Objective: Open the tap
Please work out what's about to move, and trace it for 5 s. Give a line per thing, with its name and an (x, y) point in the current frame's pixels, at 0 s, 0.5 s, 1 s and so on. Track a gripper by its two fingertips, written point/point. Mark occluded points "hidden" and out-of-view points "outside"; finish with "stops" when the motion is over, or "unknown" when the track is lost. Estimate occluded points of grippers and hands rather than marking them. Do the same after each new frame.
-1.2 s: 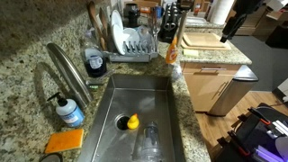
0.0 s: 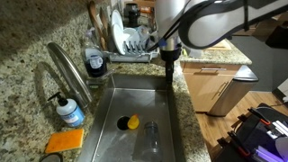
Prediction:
gripper: (169, 69)/(169, 83) (158, 65)/(159, 78) (139, 66)/(142, 78) (127, 80)/(131, 91) (121, 83)/(125, 95) (107, 75)/(108, 89) (106, 77)/(107, 89) (105, 79)/(105, 91) (105, 83)/(105, 95) (103, 85)/(103, 97) (100, 82)/(100, 94)

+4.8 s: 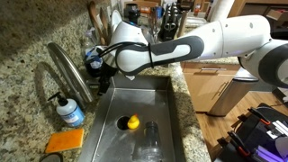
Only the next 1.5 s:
gripper: (100, 82)/(100, 94) (100, 84)/(99, 93) (102, 85)/(102, 87) (102, 84)/(102, 86)

